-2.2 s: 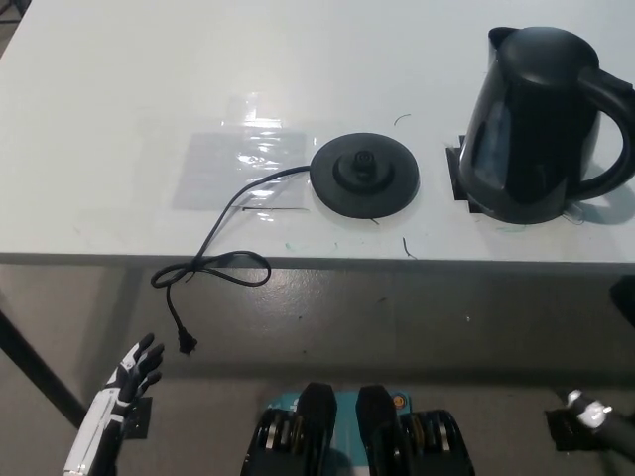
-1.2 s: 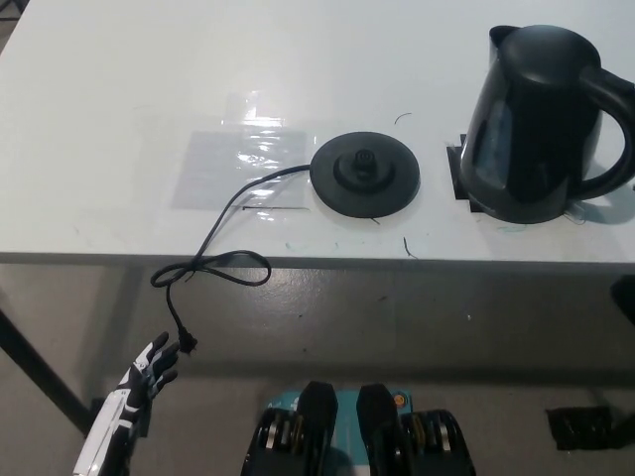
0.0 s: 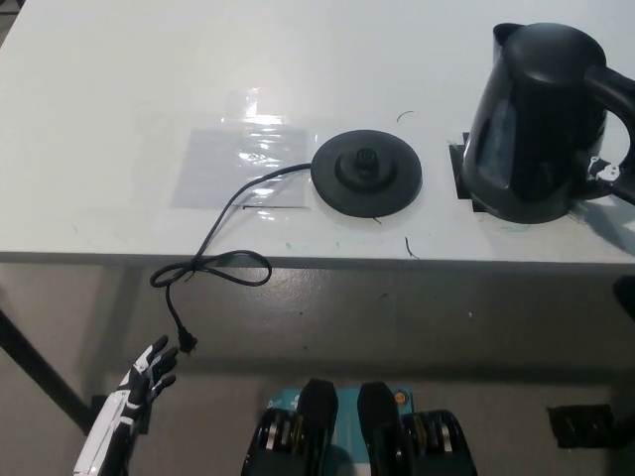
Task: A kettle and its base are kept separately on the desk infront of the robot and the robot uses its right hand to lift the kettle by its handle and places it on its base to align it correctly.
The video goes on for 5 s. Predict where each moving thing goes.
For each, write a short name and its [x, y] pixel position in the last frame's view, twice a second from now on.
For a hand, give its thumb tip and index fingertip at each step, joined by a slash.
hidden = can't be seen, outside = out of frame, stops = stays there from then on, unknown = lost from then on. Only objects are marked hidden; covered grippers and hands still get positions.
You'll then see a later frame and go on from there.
black electric kettle: [541, 126] [570, 129] [573, 131] [543, 85] [484, 37] [408, 67] [367, 89] [369, 96] [375, 95] [381, 98] [385, 105]
left white robot hand: [148, 371]/[166, 338] [148, 366]/[165, 333] [148, 361]/[166, 329] [148, 363]/[166, 331] [149, 366]/[167, 335] [151, 367]/[169, 335] [153, 367]/[171, 335] [154, 367]/[173, 335] [154, 366]/[173, 334] [153, 362]/[172, 330] [154, 359]/[174, 328]
right black robot hand: [581, 156]/[633, 84] [620, 129]/[633, 79] [627, 124]/[633, 74] [619, 74]/[627, 39] [583, 21]/[594, 0] [489, 40]/[505, 3] [434, 55]/[448, 11] [434, 64]/[452, 19] [441, 65]/[454, 24] [452, 73]/[466, 32] [461, 89]/[475, 50]

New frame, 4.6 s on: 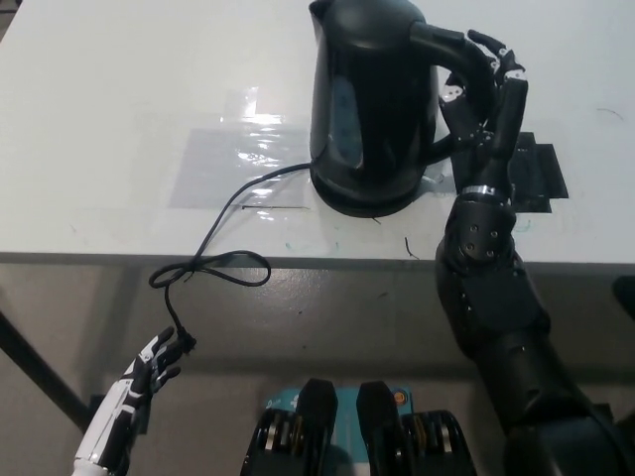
black electric kettle: [382, 99] [385, 107] [380, 107] [366, 107] [360, 107] [365, 110] [367, 111] [373, 112] stops
left white robot hand: [153, 361]/[172, 329] [154, 358]/[174, 328] [156, 355]/[176, 324] [156, 350]/[177, 319] [156, 348]/[178, 317] [157, 350]/[178, 318] [157, 350]/[178, 319] [158, 352]/[178, 321] [157, 347]/[178, 316] stops
right black robot hand: [454, 75]/[469, 34] [463, 92]/[476, 54] [459, 94]/[469, 57] [434, 81]/[443, 45] [424, 75]/[447, 25] [425, 91]/[466, 42] [425, 102]/[462, 52] [421, 86]/[498, 11] [502, 15]/[585, 0] [590, 206]/[627, 149] [560, 369]/[625, 274]

